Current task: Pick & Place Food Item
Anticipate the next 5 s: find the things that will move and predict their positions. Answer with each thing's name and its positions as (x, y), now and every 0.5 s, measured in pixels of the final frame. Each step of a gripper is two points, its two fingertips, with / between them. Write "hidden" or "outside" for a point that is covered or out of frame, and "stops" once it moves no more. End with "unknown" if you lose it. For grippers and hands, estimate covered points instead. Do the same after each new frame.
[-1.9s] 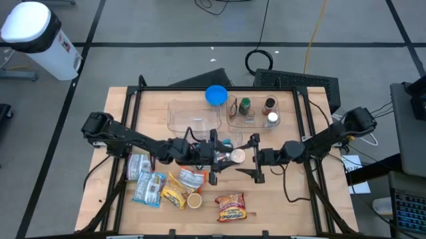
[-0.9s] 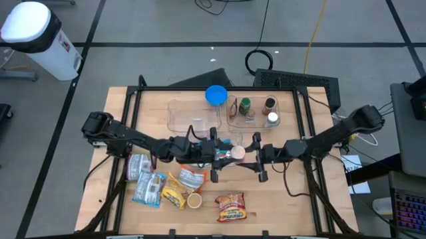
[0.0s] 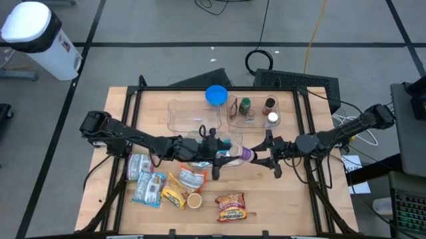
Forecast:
spice bottle with purple label: (244, 153) (242, 155) (247, 169) (251, 183) (247, 185) (246, 185) (246, 178) (248, 178) (246, 173) (246, 166) (244, 165)
robot's left gripper: (235, 154)/(236, 162) (227, 165)/(227, 172) (221, 163)/(221, 171) (222, 153)/(223, 165) (226, 171)/(225, 185) (227, 177)/(226, 189) (227, 175)/(227, 188) (228, 172)/(228, 185) (233, 162)/(233, 178) (233, 153)/(235, 166) (242, 158)/(243, 172)
robot's right gripper: (251, 159)/(249, 150) (252, 157)/(250, 149) (256, 162)/(254, 155) (255, 160)/(255, 159) (259, 194)/(253, 184) (252, 191)/(246, 178) (253, 180)/(248, 169) (252, 180)/(250, 172) (251, 177)/(249, 167) (249, 170)/(248, 160) (247, 169)/(247, 159)

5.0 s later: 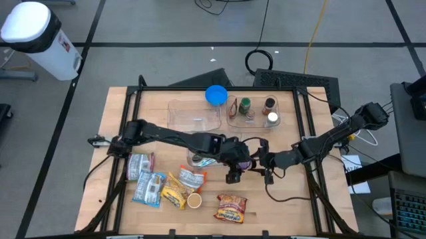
spice bottle with purple label: (244, 165) (253, 165) (261, 166) (265, 147) (262, 135) (262, 135) (262, 134) (262, 139) (258, 141) (262, 126) (264, 116)
robot's left gripper: (242, 158)/(243, 172) (238, 162)/(239, 170) (259, 162)/(259, 170) (266, 144)/(264, 151) (262, 134)/(260, 141) (262, 131)/(261, 138) (262, 132)/(261, 139) (263, 139)/(260, 147) (251, 122)/(248, 134) (232, 120)/(230, 134) (230, 125)/(229, 140)
robot's right gripper: (247, 169)/(247, 159) (247, 170)/(246, 160) (263, 178)/(259, 167) (268, 160)/(265, 148) (264, 138)/(266, 123) (266, 138)/(268, 123) (267, 136)/(270, 123) (265, 144)/(266, 135) (264, 145)/(265, 136) (257, 121)/(259, 113) (260, 116)/(263, 109)

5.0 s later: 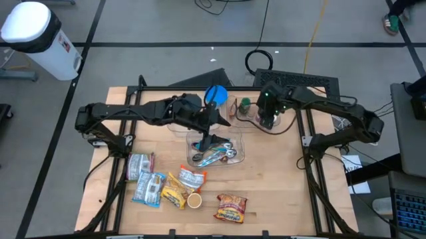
spice jar with tan top: (194, 200) (194, 200) (194, 200) (194, 200) (194, 200) (194, 200) (196, 198) (205, 188) (214, 178) (224, 146) (231, 109)
robot's left gripper: (230, 125)/(229, 140) (229, 126)/(228, 141) (207, 137)/(209, 154) (195, 186)/(191, 202) (201, 189)/(200, 205) (204, 178)/(206, 195) (201, 191)/(194, 210) (201, 191)/(196, 209) (206, 193)/(201, 207) (231, 134)/(231, 149) (235, 103)/(236, 115)
robot's right gripper: (260, 116)/(263, 109) (259, 123)/(263, 113) (256, 119)/(262, 105) (258, 119)/(263, 102) (255, 123)/(260, 105) (254, 124)/(259, 106) (254, 124)/(259, 106) (254, 124)/(259, 106) (253, 128)/(257, 111) (253, 135)/(256, 116) (255, 127)/(260, 108)

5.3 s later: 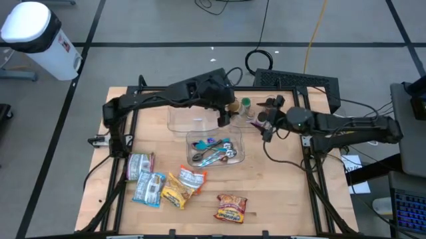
spice jar with tan top: (233, 106) (236, 112) (240, 117) stops
pink and white snack bag: (140, 167) (140, 167) (140, 167) (140, 167) (140, 167) (140, 167) (140, 167) (140, 167) (143, 164) (145, 162) (149, 144)
robot's left gripper: (236, 100)/(238, 112) (235, 105)/(238, 115) (237, 106)/(240, 119) (209, 106)/(210, 120) (172, 120)/(178, 129) (162, 146)/(169, 150) (158, 150)/(165, 155) (149, 146)/(156, 154) (144, 156)/(155, 162) (147, 160)/(153, 162) (165, 142)/(165, 142)
robot's right gripper: (250, 122)/(257, 104) (249, 121)/(256, 104) (250, 121)/(256, 104) (251, 122)/(258, 106) (252, 140)/(254, 123) (255, 151)/(256, 132) (253, 153)/(254, 134) (251, 148)/(254, 129) stops

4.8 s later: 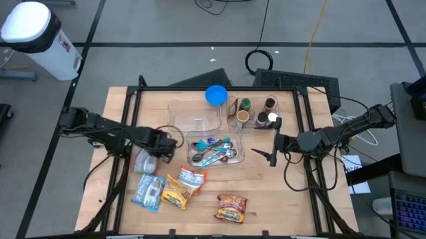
pink and white snack bag: (146, 160) (154, 121) (176, 109) (177, 114) stops
robot's left gripper: (156, 152)/(157, 152) (171, 120)/(171, 120) (181, 92)/(181, 92) (182, 103)/(182, 103) (179, 114)/(179, 114) (173, 109)/(174, 110) (169, 102)/(178, 111) (171, 138)/(174, 149) (154, 168)/(159, 176) (157, 172)/(161, 181) (156, 173)/(159, 182)

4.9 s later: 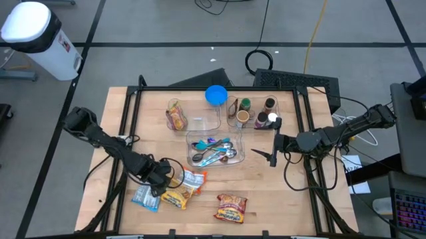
pink and white snack bag: (176, 116) (176, 116) (176, 116) (176, 116) (176, 116) (176, 116) (175, 116) (173, 116) (164, 114) stops
blue snack bag: (149, 192) (149, 190) (158, 175) (172, 150) (187, 125) (194, 119) (198, 114) (186, 113) (177, 112) stops
clear plastic bin: (194, 116) (194, 116) (194, 116) (194, 116) (194, 116) (194, 116) (194, 116) (192, 116) (182, 114) stops
robot's left gripper: (156, 173)/(159, 182) (157, 175)/(158, 179) (156, 168)/(156, 168) (172, 137)/(172, 137) (188, 119)/(188, 119) (200, 108)/(200, 108) (198, 106)/(198, 106) (178, 106)/(178, 106) (172, 105)/(173, 107) (170, 103)/(175, 111) (180, 114)/(186, 124)

